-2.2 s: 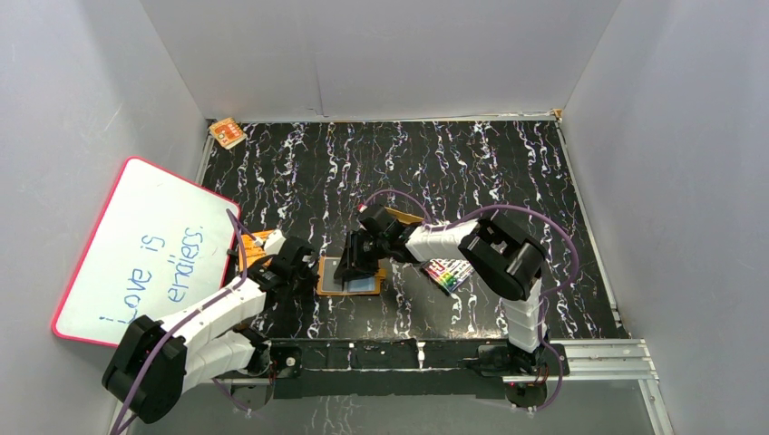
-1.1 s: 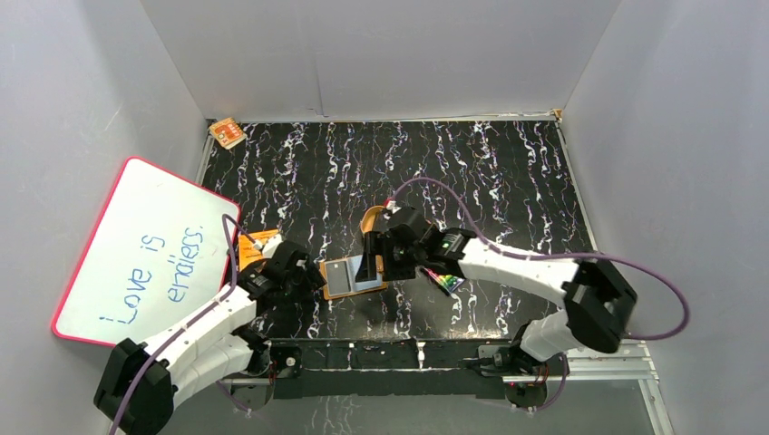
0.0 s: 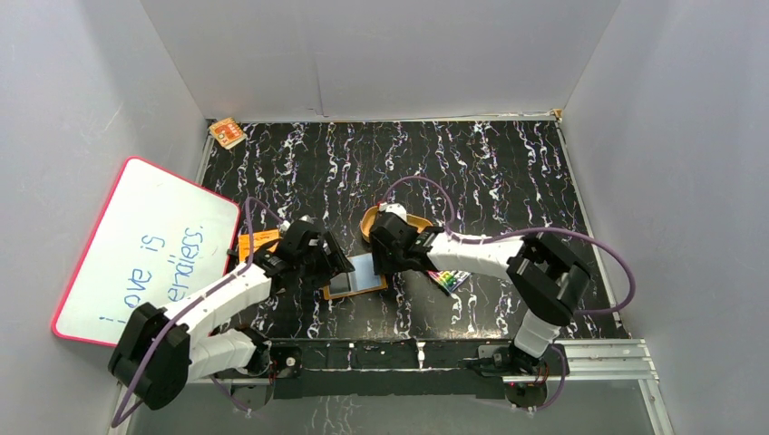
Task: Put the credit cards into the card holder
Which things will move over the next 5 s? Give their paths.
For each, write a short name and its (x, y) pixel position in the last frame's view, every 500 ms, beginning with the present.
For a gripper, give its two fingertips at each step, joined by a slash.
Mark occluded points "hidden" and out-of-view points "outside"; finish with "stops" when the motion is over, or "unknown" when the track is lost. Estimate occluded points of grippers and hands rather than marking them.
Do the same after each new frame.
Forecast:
robot's left gripper: (333, 280)/(354, 269) (341, 278)/(360, 267) (344, 276)/(362, 266) (341, 278)/(358, 268) (340, 280)/(357, 269) (340, 280)/(357, 269) (340, 280)/(357, 269) (337, 281)/(355, 270) (316, 287)/(337, 274) (318, 294)/(337, 281) (332, 291)/(342, 285)
robot's right gripper: (376, 267)/(394, 264) (386, 268)/(391, 267) (393, 280)/(411, 278) (380, 279)/(404, 274) (381, 275)/(403, 270) (388, 268)/(402, 265) (394, 267)/(401, 266) (397, 269)/(397, 269) (397, 277)/(397, 277) (400, 282)/(400, 282) (379, 272)/(379, 272)

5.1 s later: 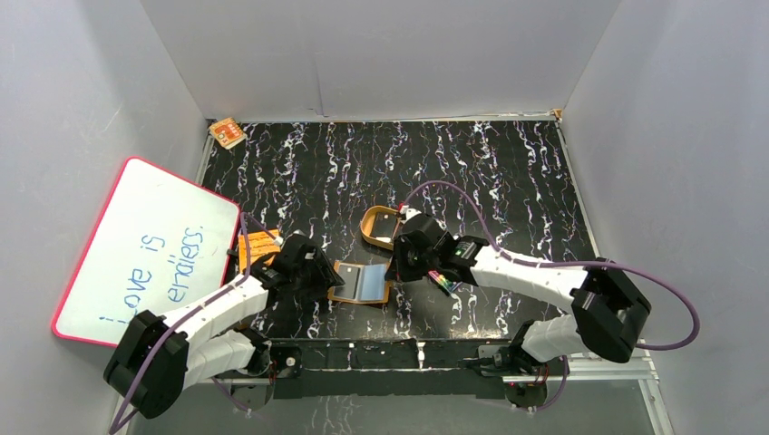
robot's left gripper: (331, 291)/(343, 283) (336, 292)/(340, 289) (329, 293)/(336, 289) (319, 289)/(327, 284) (315, 288)/(322, 282) (312, 284)/(319, 277) (311, 276)/(325, 266) (324, 272)/(344, 259) (329, 279)/(352, 266) (337, 274)/(351, 267) (346, 270)/(346, 270)
robot's right gripper: (387, 277)/(387, 277) (362, 266)/(362, 266) (345, 264)/(345, 264) (334, 264)/(334, 264) (324, 279)/(335, 278) (323, 274)/(346, 270) (366, 265)/(371, 263) (369, 278)/(372, 278) (367, 280)/(370, 279) stops

